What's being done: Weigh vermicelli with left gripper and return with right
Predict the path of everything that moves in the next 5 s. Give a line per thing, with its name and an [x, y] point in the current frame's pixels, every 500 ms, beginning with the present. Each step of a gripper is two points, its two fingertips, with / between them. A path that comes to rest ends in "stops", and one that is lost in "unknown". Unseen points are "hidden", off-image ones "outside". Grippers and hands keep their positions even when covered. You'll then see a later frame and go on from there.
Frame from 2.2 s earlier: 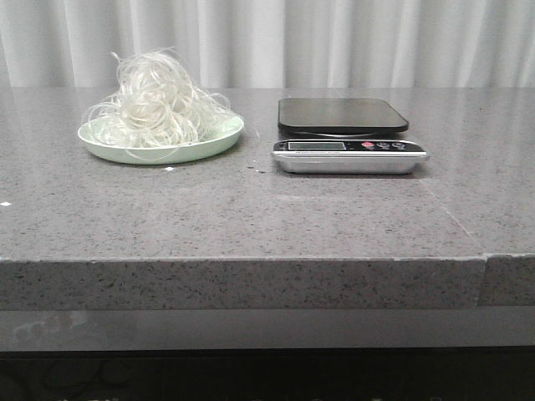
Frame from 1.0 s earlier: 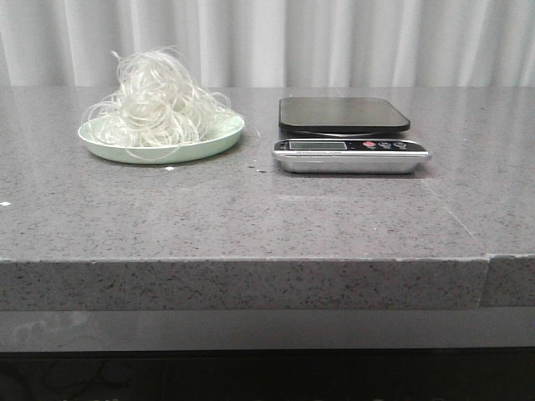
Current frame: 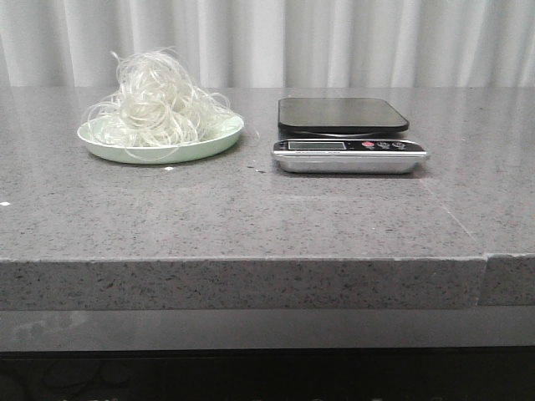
white vermicelli bundle: [157, 106] [157, 106] [157, 106] [157, 106] [158, 110] [159, 110] [171, 88] [222, 6] [338, 39] [330, 79] [327, 77]
left gripper: outside outside outside [62, 24]/[124, 31] [100, 69]/[158, 76] [129, 91]/[170, 97] [139, 89]/[162, 93] outside outside [313, 32]/[359, 39] outside

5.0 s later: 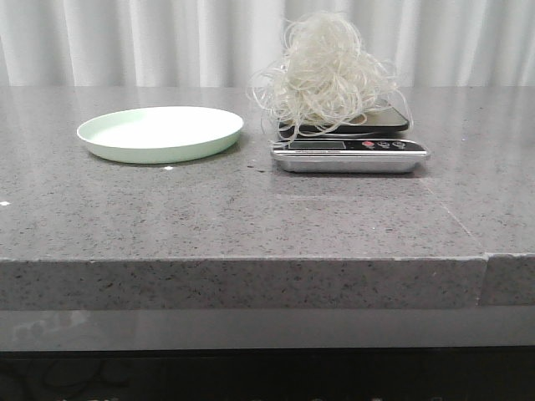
white vermicelli bundle: [327, 77] [327, 77] [327, 77] [327, 77] [327, 77] [327, 78] [325, 83] [321, 89] [303, 74] [242, 47] [147, 52]
right gripper: outside outside outside outside outside [328, 15]/[392, 12] [295, 51]/[351, 41] [294, 68]/[338, 60] [302, 65]/[328, 63] outside outside

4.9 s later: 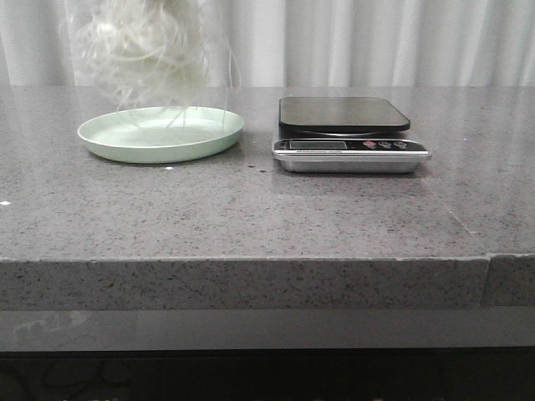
white vermicelli bundle: [146, 47] [150, 70] [153, 93] [155, 107] stops

